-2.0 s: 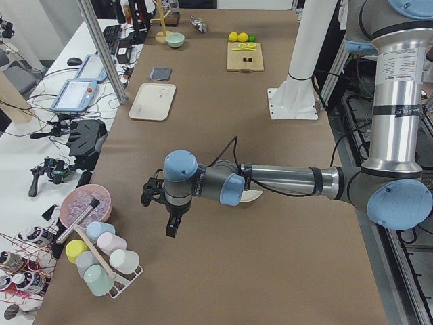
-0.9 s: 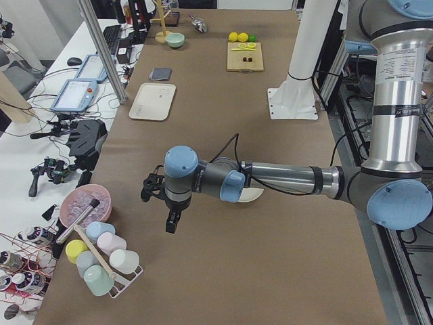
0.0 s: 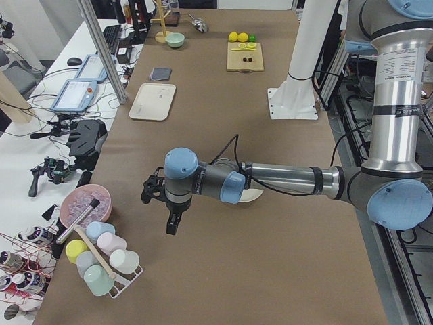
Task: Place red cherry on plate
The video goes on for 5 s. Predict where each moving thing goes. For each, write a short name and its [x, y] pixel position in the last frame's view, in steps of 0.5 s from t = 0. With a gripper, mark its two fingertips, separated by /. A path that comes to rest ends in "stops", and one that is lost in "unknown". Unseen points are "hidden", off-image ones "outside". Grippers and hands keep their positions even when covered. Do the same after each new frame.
robot's left gripper: [173, 231]/[181, 208] [174, 231]/[181, 208] [173, 229]/[181, 206] [172, 228]/[180, 205] [174, 227]/[182, 204] [176, 225]/[184, 202] [179, 213]/[187, 193] [206, 197]/[212, 178] [224, 199]/[229, 183] [228, 206]/[232, 192] [230, 203]/[232, 194]

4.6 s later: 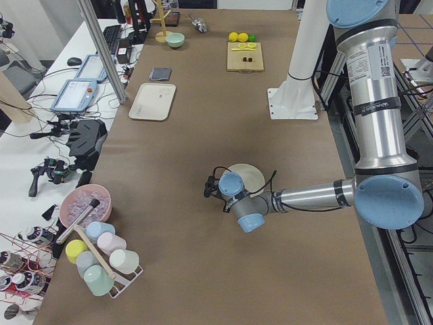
round cream plate: [244, 183] [242, 180] [240, 178] [229, 166] [205, 142] [209, 125] [213, 108] [216, 98] stops
robot's left gripper: [228, 206]/[232, 192] [230, 203]/[232, 194] [231, 198]/[232, 196] [226, 188]/[227, 187] [200, 162]/[200, 161] [195, 128]/[195, 127] [210, 111]/[210, 110] [217, 109]/[217, 108] [217, 112]/[216, 104] [205, 117]/[205, 103] [184, 122]/[187, 108]
robot's right gripper: outside outside outside outside outside outside outside outside outside [207, 14]/[210, 10] [218, 33]/[221, 28]

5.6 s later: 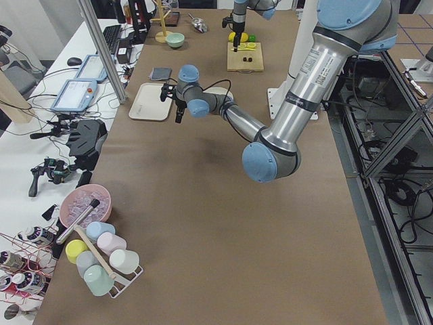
dark red cherry: [245, 60] [245, 60] [245, 60] [245, 60] [244, 60] [238, 62] [232, 64] [226, 71] [222, 82] [217, 93] [215, 98]
dark red cherry: [250, 60] [250, 60] [250, 60] [250, 60] [250, 60] [244, 63] [238, 66] [232, 72] [228, 83] [223, 95] [221, 100]
robot's left gripper: [178, 122]/[181, 108] [178, 122]/[182, 107] [178, 121]/[182, 107] [179, 121]/[182, 106] [179, 121]/[183, 106] [179, 121]/[183, 106] [180, 122]/[183, 108] [181, 130]/[185, 116] [178, 135]/[183, 121] [178, 138]/[183, 124] [177, 139]/[182, 125]
robot's right gripper: [234, 52]/[237, 45] [245, 58]/[246, 51] [249, 61]/[249, 55] [248, 61]/[249, 56] [248, 59]/[248, 58] [246, 56]/[246, 56] [239, 57]/[239, 57] [227, 72]/[227, 72] [219, 87]/[219, 86] [218, 95]/[219, 95] [212, 92]/[214, 86]

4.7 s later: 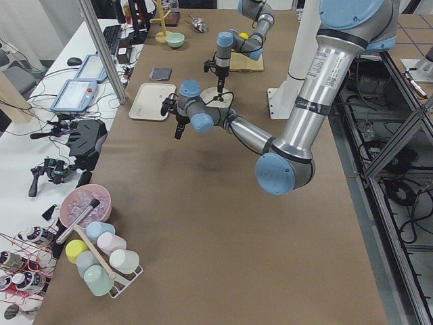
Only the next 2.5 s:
robot's left gripper: [178, 138]/[183, 124] [173, 144]/[179, 129] [160, 169]/[169, 151] [158, 204]/[169, 183] [169, 230]/[179, 208] [171, 232]/[181, 210]
robot's right gripper: [218, 97]/[219, 93] [207, 82]/[209, 75] [201, 44]/[202, 39] [207, 17]/[207, 12] [216, 4]/outside outside

